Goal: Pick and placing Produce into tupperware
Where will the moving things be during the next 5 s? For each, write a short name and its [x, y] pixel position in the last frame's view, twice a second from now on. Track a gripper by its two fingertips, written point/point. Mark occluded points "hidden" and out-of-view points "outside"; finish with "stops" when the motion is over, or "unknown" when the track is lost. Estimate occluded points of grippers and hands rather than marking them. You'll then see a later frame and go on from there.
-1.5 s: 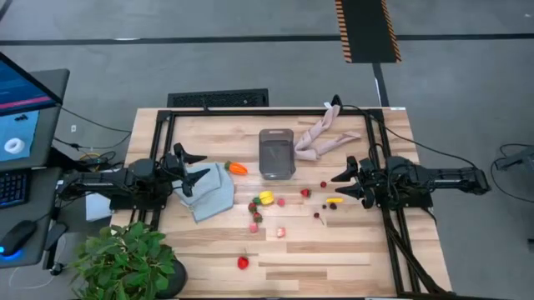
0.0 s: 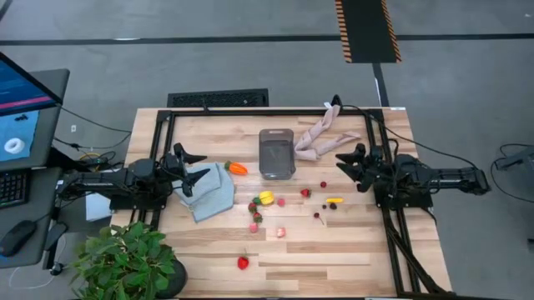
robot's right gripper: [337, 163]/[336, 155] [337, 160]/[338, 151] [332, 162]/[335, 152] [332, 168]/[338, 160] [328, 178]/[336, 172] [328, 184]/[337, 179] [325, 186]/[334, 181] [325, 183]/[330, 179] [325, 184]/[329, 181] [325, 187]/[329, 185] [327, 186]/[328, 186]

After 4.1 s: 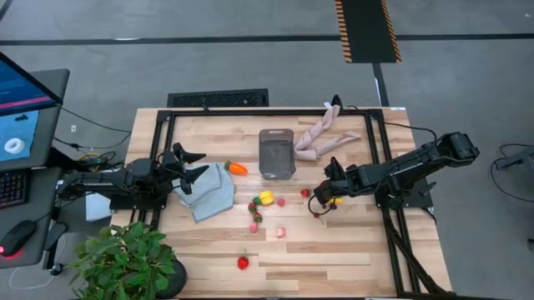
small dark red berry: [323, 184] [323, 184] [323, 184] [318, 182] [302, 172] [291, 153] [275, 153] hidden hidden hidden [271, 175]
robot's left gripper: [207, 156]/[210, 166] [207, 156]/[210, 166] [207, 156]/[210, 166] [207, 156]/[210, 166] [207, 156]/[210, 166] [207, 156]/[210, 166] [207, 156]/[210, 166] [207, 156]/[210, 166] [207, 156]/[210, 167] [207, 153]/[211, 164] [225, 156]/[228, 167]
robot's right gripper: [325, 184]/[329, 182] [325, 187]/[329, 185] [327, 186]/[327, 186] [323, 184]/[324, 184] [307, 174]/[308, 174] [296, 156]/[297, 155] [281, 156]/[282, 155] [270, 155]/[271, 154] [272, 160]/[272, 159] [272, 180]/[273, 178] [273, 189]/[273, 187]

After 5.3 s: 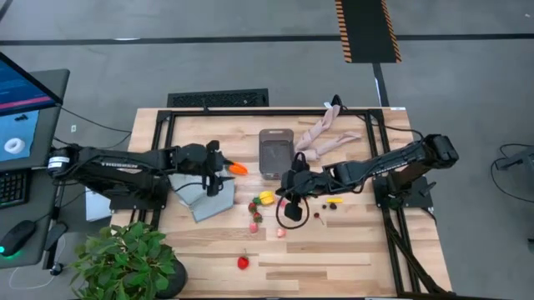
orange toy carrot: [236, 168] [236, 168] [236, 168] [236, 168] [236, 168] [236, 168] [236, 168] [236, 168] [238, 168] [241, 165] [244, 158]
robot's left gripper: [235, 163]/[235, 175] [235, 159]/[236, 171] [233, 155]/[235, 164] [237, 157]/[238, 170] [234, 154]/[236, 169] [236, 158]/[237, 174] [235, 161]/[235, 177] [234, 162]/[234, 177] [234, 165]/[234, 174] [237, 163]/[238, 170] [241, 156]/[241, 164]
robot's right gripper: [277, 194]/[277, 192] [278, 199]/[279, 197] stops

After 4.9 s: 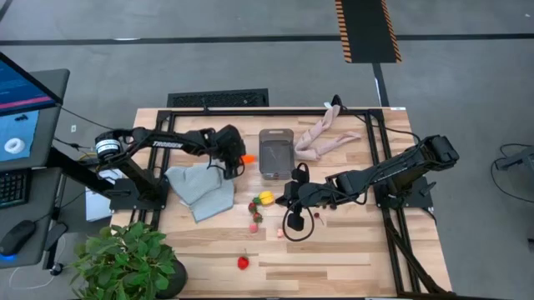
orange toy carrot: [244, 159] [247, 151] [249, 142] [262, 145] [266, 145] [269, 148] [272, 151] [272, 152] [268, 149] stops
robot's left gripper: [240, 157]/[241, 165] [240, 150]/[241, 158] [246, 139]/[248, 148] [262, 144]/[264, 152] [265, 144]/[266, 152] [266, 146]/[267, 154] [273, 153]/[273, 161] [274, 154]/[274, 164] [275, 151]/[274, 163] [264, 145]/[260, 159] [245, 144]/[242, 160]
robot's right gripper: [276, 203]/[277, 201] [277, 203]/[277, 201] [277, 201]/[277, 200] [276, 201]/[277, 200] [276, 201]/[277, 200] [276, 201]/[276, 199] [276, 202]/[276, 200] [276, 203]/[277, 201] [274, 202]/[274, 200] [277, 194]/[277, 192] [291, 188]/[291, 186]

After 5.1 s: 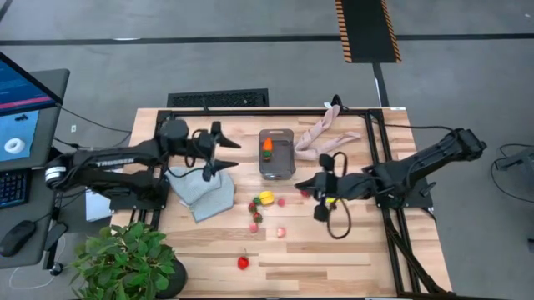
robot's left gripper: [241, 147]/[238, 163] [238, 160]/[235, 176] [237, 160]/[236, 176] [236, 152]/[237, 168] [234, 155]/[236, 169] stops
robot's right gripper: [296, 186]/[297, 184] [311, 181]/[312, 179] [308, 186]/[308, 184] [312, 184]/[313, 182] [315, 188]/[316, 187] [317, 190]/[318, 186] [315, 192]/[316, 189] [313, 196]/[314, 192] stops

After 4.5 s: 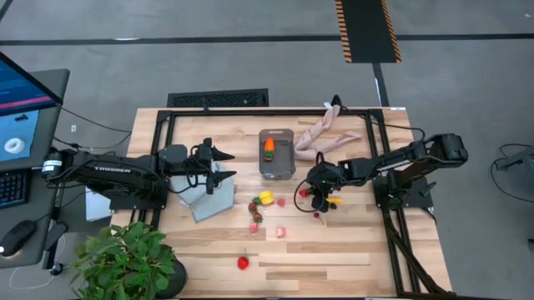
red strawberry: [304, 193] [304, 190] [304, 187] hidden hidden [304, 175] [302, 175] [299, 176] stops
robot's right gripper: [309, 194]/[310, 190] [310, 193]/[311, 193] [305, 192]/[305, 192] [297, 187]/[297, 187] [306, 188]/[308, 182] [304, 181]/[310, 170] [301, 180]/[306, 170] [302, 183]/[306, 175] [303, 188]/[307, 183] [297, 189]/[305, 183] [295, 184]/[303, 178]

